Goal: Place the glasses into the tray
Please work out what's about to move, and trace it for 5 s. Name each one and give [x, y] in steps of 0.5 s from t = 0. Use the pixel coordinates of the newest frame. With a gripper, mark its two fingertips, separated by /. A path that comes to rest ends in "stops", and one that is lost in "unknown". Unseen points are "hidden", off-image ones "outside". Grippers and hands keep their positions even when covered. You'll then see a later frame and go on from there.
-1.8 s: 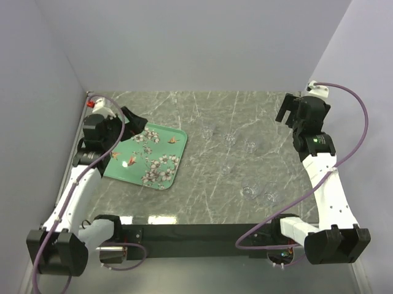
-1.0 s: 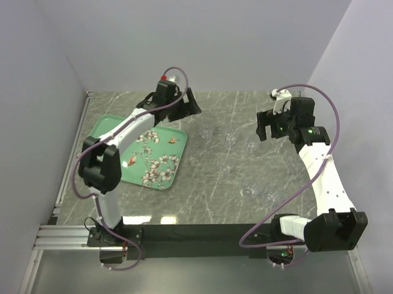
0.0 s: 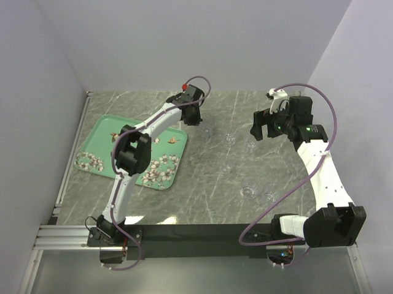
small clear glass: [208, 132] [203, 129] [161, 123] [128, 124] [115, 128] stops
robot's left gripper: [197, 125]/[198, 125] [192, 123]/[192, 122] [151, 112]/[151, 112] [113, 122]/[113, 122] [104, 129]/[104, 129] [99, 129]/[105, 124] [91, 129]/[106, 117] [93, 139]/[111, 125] [96, 147]/[113, 133] stops
robot's right gripper: [251, 131]/[269, 124] [251, 131]/[269, 124] [249, 133]/[266, 126] [248, 132]/[265, 124] [248, 133]/[265, 125] [248, 133]/[265, 125] [246, 133]/[261, 123] [235, 127]/[249, 120] [235, 124]/[245, 121] [236, 127]/[242, 126] [236, 130]/[236, 130]

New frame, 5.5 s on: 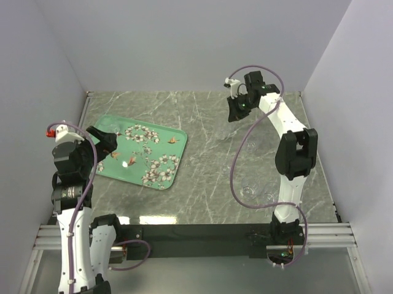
small clear glass: [223, 132] [190, 132] [163, 135] [159, 136] [155, 138] stops
robot's left gripper: [97, 146]/[114, 134] [96, 148]/[113, 137] [93, 152]/[111, 140] [95, 153]/[112, 140] [97, 152]/[114, 139] [99, 151]/[116, 138] [106, 147]/[123, 137] [123, 144]/[137, 137] [162, 148]/[177, 145] [193, 160]/[211, 160] [202, 168]/[220, 170]
robot's right gripper: [229, 121]/[229, 121] [197, 120]/[197, 120] [163, 125]/[163, 125] [155, 126]/[155, 126] [156, 129]/[157, 128] [151, 130]/[158, 124] [159, 114]/[169, 102] [209, 125]/[218, 114] [232, 138]/[244, 128] [241, 142]/[253, 135] [244, 143]/[256, 137]

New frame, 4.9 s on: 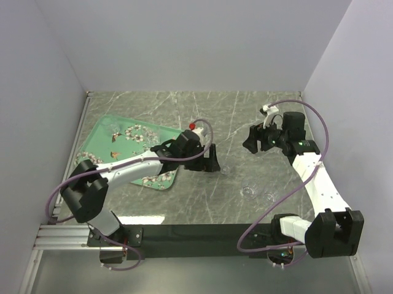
small clear glass: [227, 168] [227, 168] [227, 168] [225, 167] [219, 168] [204, 168] [179, 164] [161, 161] [147, 160] [138, 155] [133, 143]
robot's left gripper: [202, 167]/[220, 169] [205, 171]/[223, 174] [211, 165]/[229, 166] [215, 163]/[218, 163] [214, 163]/[214, 163] [199, 161]/[199, 161] [170, 162]/[171, 162] [149, 162]/[150, 162] [137, 160]/[137, 160] [126, 157]/[126, 157] [121, 138]/[122, 138]

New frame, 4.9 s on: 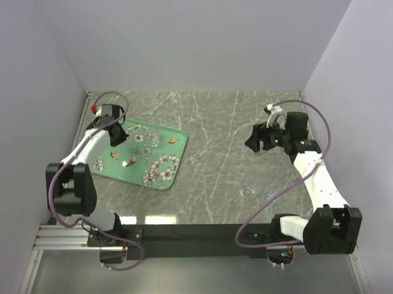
small clear glass: [133, 143] [133, 138] [133, 133] stops
small clear glass: [251, 146] [251, 146] [251, 146] [251, 146] [251, 146] [251, 146] [250, 147] [250, 148] [236, 144] [205, 138] [179, 138]
robot's left gripper: [121, 141]/[122, 141] [124, 130]/[124, 129] [124, 130]/[127, 129] [119, 130]/[130, 125] [112, 132]/[129, 123] [105, 144]/[125, 134] [106, 150]/[125, 140] [106, 150]/[125, 140] [105, 151]/[124, 140] [106, 154]/[124, 143] [106, 157]/[124, 145]
robot's right gripper: [246, 143]/[258, 137] [246, 142]/[258, 137] [246, 141]/[258, 135] [247, 139]/[259, 133] [249, 134]/[262, 129] [252, 136]/[262, 135] [257, 140]/[263, 140] [261, 139]/[261, 139] [249, 129]/[249, 129] [209, 128]/[209, 128] [184, 129]/[184, 129]

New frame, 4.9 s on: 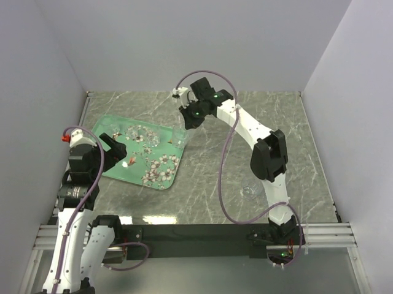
large clear glass: [249, 189] [249, 189] [249, 189] [249, 189] [249, 189] [249, 189] [249, 189] [247, 188] [242, 187] [234, 184] [206, 175]
robot's left gripper: [106, 157]/[124, 145] [106, 157]/[124, 145] [108, 158]/[125, 145] [123, 155]/[139, 146] [151, 156]/[164, 151] [197, 165]/[213, 166] [229, 176]/[246, 182] [230, 179]/[244, 184] [233, 181]/[234, 181] [226, 178]/[226, 178] [198, 168]/[198, 168]
robot's right gripper: [187, 128]/[187, 128] [181, 132]/[181, 132] [177, 134]/[183, 128] [177, 126]/[186, 116] [207, 126]/[216, 116] [237, 142]/[248, 134] [252, 151]/[265, 145] stops

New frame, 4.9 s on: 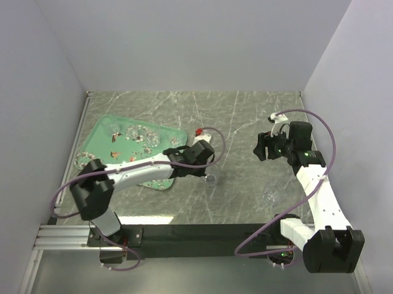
large clear glass: [212, 176] [173, 166] [138, 159] [118, 156] [103, 156] stops
large clear glass: [271, 194] [271, 194] [271, 194] [271, 194] [271, 194] [271, 194] [271, 194] [271, 194] [270, 194] [259, 185] [238, 173]
robot's left gripper: [202, 170]/[202, 170] [161, 161]/[161, 161] [125, 157]/[125, 156] [104, 158]/[104, 158] [91, 155]/[92, 154] [81, 155]/[98, 141] [80, 151]/[98, 136] [88, 151]/[106, 136] [93, 152]/[110, 137] stops
robot's right gripper: [254, 150]/[267, 146] [253, 151]/[265, 147] [253, 151]/[265, 147] [253, 151]/[266, 147] [254, 149]/[266, 145] [261, 157]/[272, 150] [274, 181]/[283, 171] [275, 187]/[282, 179] [277, 185]/[277, 185] [265, 175]/[265, 175] [236, 161]/[236, 161]

